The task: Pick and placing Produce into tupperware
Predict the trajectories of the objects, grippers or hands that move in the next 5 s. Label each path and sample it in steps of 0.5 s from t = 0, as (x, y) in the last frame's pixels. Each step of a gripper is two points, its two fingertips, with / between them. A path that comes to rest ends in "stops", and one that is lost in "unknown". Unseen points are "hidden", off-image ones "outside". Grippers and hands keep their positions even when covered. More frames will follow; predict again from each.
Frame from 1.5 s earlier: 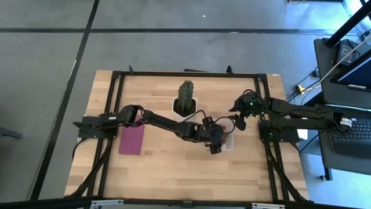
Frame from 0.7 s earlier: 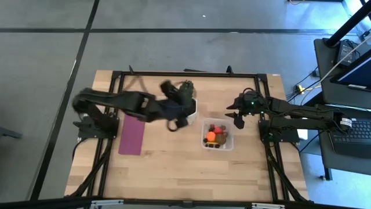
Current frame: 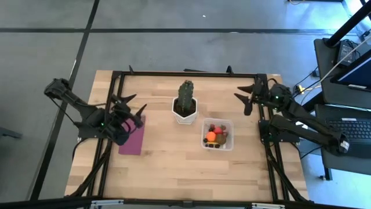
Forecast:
robot's left gripper: (137, 94)/(147, 103) (134, 100)/(142, 108) (133, 101)/(141, 109) (135, 106)/(141, 114) (147, 129)/(148, 140) (156, 117)/(158, 130) (155, 93)/(161, 103) (147, 85)/(154, 94) (143, 86)/(150, 94) (141, 87)/(148, 95) (138, 87)/(144, 95)
robot's right gripper: (233, 94)/(236, 88) (243, 96)/(246, 90) (240, 95)/(243, 90) (238, 97)/(241, 91) (238, 96)/(241, 91) (238, 97)/(241, 91) (237, 98)/(240, 92) (237, 98)/(240, 92) (237, 98)/(240, 92) (242, 98)/(245, 92) (242, 97)/(245, 91)

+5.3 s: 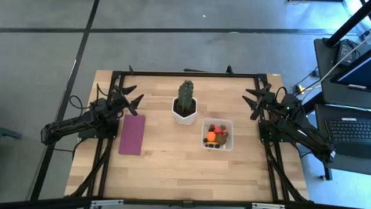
robot's right gripper: (242, 96)/(246, 90) (238, 97)/(241, 91) (237, 98)/(240, 92) stops

